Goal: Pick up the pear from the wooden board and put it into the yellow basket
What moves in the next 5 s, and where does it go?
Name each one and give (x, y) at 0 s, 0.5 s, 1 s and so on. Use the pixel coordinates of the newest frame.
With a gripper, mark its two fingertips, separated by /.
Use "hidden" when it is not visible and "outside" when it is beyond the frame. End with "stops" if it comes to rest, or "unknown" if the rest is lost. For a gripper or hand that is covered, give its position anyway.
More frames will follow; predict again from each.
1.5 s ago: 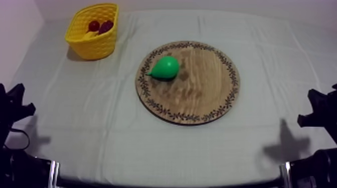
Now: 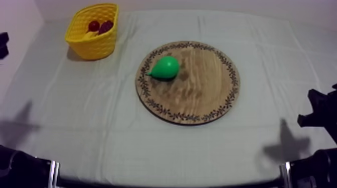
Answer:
robot's left gripper: (8, 39)/(8, 39) outside outside outside (144, 5)/(144, 5) (132, 5)/(149, 24) (125, 15)/(145, 43) (138, 34)/(155, 62) (149, 49)/(164, 76) (154, 56)/(168, 82) (159, 57)/(173, 81)

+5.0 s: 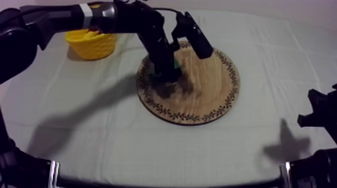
green pear: (165, 68) (165, 68) (164, 68) (135, 46) (106, 24) (79, 7) (76, 5) (86, 16) (88, 18) (90, 34) (91, 35)
robot's left gripper: (159, 57)/(173, 81) (160, 61)/(172, 84) (160, 60)/(170, 77) (140, 49)/(150, 66) (96, 18)/(111, 32) outside/(88, 0) outside (81, 16)/(99, 18) (83, 17)/(101, 20) (78, 18)/(103, 22) (72, 5)/(93, 7)

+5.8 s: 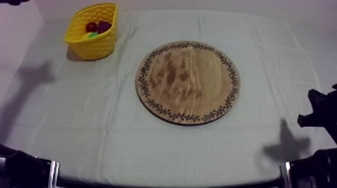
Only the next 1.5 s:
robot's left gripper: outside (16, 23)/(17, 23) (20, 70)/(20, 70) (30, 90)/(30, 90)

